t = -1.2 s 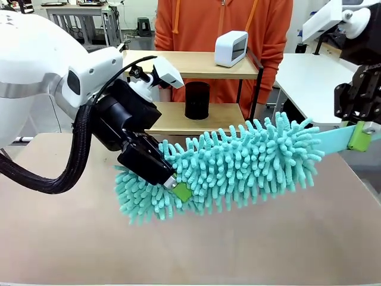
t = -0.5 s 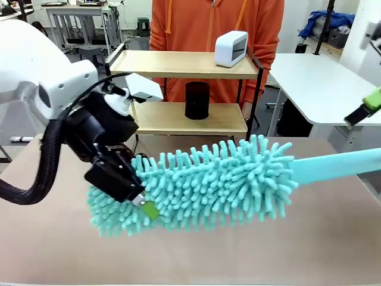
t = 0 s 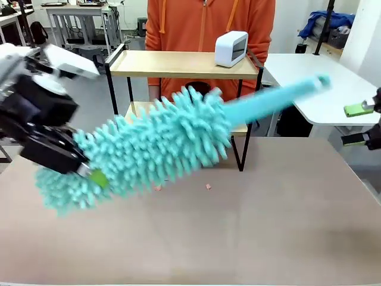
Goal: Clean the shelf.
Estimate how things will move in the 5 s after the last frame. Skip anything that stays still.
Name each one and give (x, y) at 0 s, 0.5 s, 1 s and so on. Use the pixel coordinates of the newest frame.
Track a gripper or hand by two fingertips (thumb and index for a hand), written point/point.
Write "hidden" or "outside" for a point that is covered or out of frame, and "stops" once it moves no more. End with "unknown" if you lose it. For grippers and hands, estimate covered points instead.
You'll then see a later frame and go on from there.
turquoise microfiber duster: (167, 144) (67, 69) (13, 41) (20, 67) (27, 94) (29, 99) (30, 99) (36, 95) (67, 47) (138, 29) (156, 29)
hand on the left: (159, 113)/(155, 122) (153, 112)/(149, 120) (152, 112)/(149, 120) (119, 104)/(118, 111) (85, 95)/(87, 102) (59, 74)/(65, 80) (61, 70)/(57, 70) (71, 68)/(63, 65) outside (159, 86)/(157, 92) (170, 85)/(171, 94)
hand on the right: outside (234, 115)/(236, 123) (234, 115)/(236, 123) (237, 114)/(239, 123) (239, 114)/(242, 122) (241, 113)/(244, 122) (242, 113)/(244, 122) (240, 113)/(243, 122) (237, 113)/(239, 121) (230, 110)/(232, 119) (229, 108)/(230, 117)
robot's left gripper: (109, 183)/(115, 181) (51, 111)/(58, 111) outside/(0, 76) (26, 108)/(28, 114) (24, 107)/(26, 113) (24, 107)/(26, 113) (21, 104)/(26, 116) (15, 98)/(25, 124) (37, 127)/(44, 150) (46, 138)/(54, 161) (45, 137)/(52, 159)

